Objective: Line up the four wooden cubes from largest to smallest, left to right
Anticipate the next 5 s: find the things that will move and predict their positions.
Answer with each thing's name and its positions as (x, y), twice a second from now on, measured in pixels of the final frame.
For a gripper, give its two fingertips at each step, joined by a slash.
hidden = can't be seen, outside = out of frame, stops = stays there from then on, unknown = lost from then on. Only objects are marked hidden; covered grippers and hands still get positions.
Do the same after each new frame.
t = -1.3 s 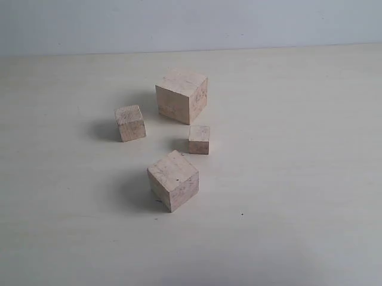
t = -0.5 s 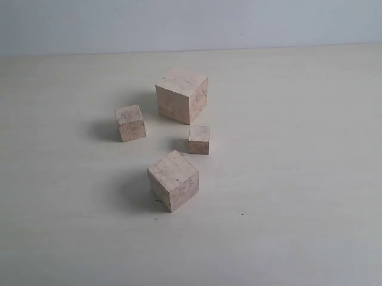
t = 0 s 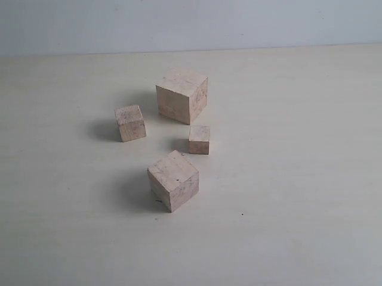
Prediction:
largest wooden cube: (182, 95) (182, 95) (182, 95) (182, 95) (182, 95) (182, 95) (182, 95) (182, 95) (182, 95) (183, 95) (176, 84)
robot's right gripper: outside outside (248, 77)/(249, 77) (271, 54)/(271, 54) (219, 38)/(265, 24) (202, 47)/(242, 27) (175, 78)/(201, 46) (173, 83)/(198, 52) (169, 89)/(195, 60) (171, 99)/(195, 71) (169, 96)/(190, 76)

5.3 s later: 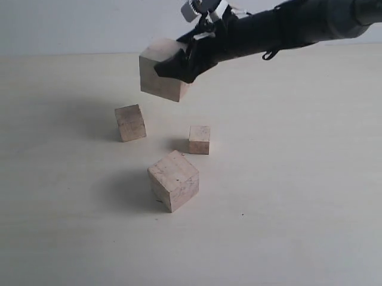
largest wooden cube: (165, 69) (118, 94) (70, 118) (94, 126) (118, 133) (121, 129) stops
second-smallest wooden cube: (130, 123) (130, 123) (130, 123) (142, 119) (153, 116) (157, 113) stops
robot's right gripper: (157, 70)/(176, 47) (75, 53)/(89, 16) (62, 125)/(69, 87) (83, 143)/(89, 107) (113, 141)/(117, 109) (117, 135)/(123, 104) (117, 135)/(123, 104) (102, 108)/(115, 77) (130, 46)/(131, 45) (171, 119)/(171, 119) (146, 186)/(185, 155)

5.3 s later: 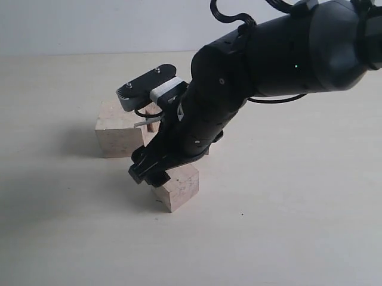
second-largest wooden cube: (173, 181) (173, 181) (172, 169) (175, 137) (175, 99) (167, 110) (168, 133) (166, 136) (162, 133) stops
robot's right gripper: (145, 178)/(186, 148) (150, 187)/(189, 156) (161, 189)/(190, 167) (171, 148)/(180, 116) (163, 93)/(169, 66) (171, 128)/(169, 100) (171, 146)/(168, 118) (168, 148)/(165, 121) (163, 144)/(161, 116) (162, 142)/(160, 114) (161, 141)/(161, 114)

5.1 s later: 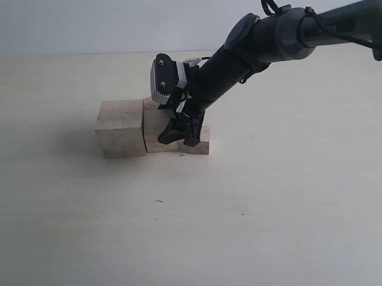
second-smallest wooden cube: (158, 111) (158, 111) (158, 111) (158, 111) (158, 111) (159, 111) (160, 111) (171, 106) (193, 100) (213, 97) (217, 96)
robot's right gripper: (161, 141)/(160, 114) (160, 141)/(160, 110) (149, 105)/(156, 75) (163, 54)/(164, 54) (152, 78)/(153, 78) (145, 93)/(145, 93) (161, 99)/(161, 99) (168, 97)/(168, 97) (213, 86)/(213, 85) (219, 67)/(229, 64) (197, 74)/(236, 70)

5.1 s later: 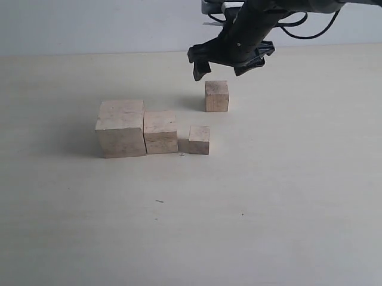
second-smallest wooden cube: (217, 96) (217, 97) (214, 106) (201, 130) (197, 127) (192, 128) (188, 131) (185, 133) stops
smallest wooden cube: (199, 139) (199, 139) (200, 142) (204, 152) (205, 155) stops
robot's right gripper: (196, 76)/(234, 73) (202, 91)/(233, 90) (195, 105)/(216, 99) (207, 140)/(208, 123) (201, 132)/(197, 112) (194, 136)/(189, 116) (192, 138)/(187, 119) (191, 141)/(187, 119) (190, 128)/(189, 103) (218, 103)/(219, 102) (222, 136)/(222, 135)

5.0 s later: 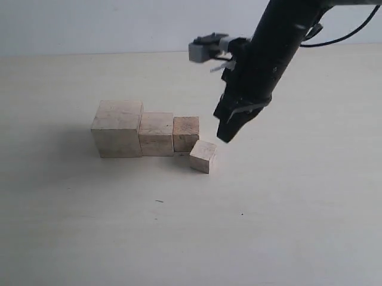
smallest wooden cube: (204, 157) (204, 157) (203, 157) (202, 157) (226, 137) (251, 116) (248, 117) (227, 133) (214, 133) (213, 132) (210, 132)
robot's right gripper: (222, 136)/(222, 135) (208, 162)/(210, 157) (194, 152)/(211, 121) (198, 170)/(214, 140) (213, 177)/(221, 158) (249, 143)/(251, 125) (238, 137)/(236, 119) (234, 142)/(229, 125) (226, 142)/(220, 125) (225, 142)/(220, 125) (221, 143)/(217, 126)

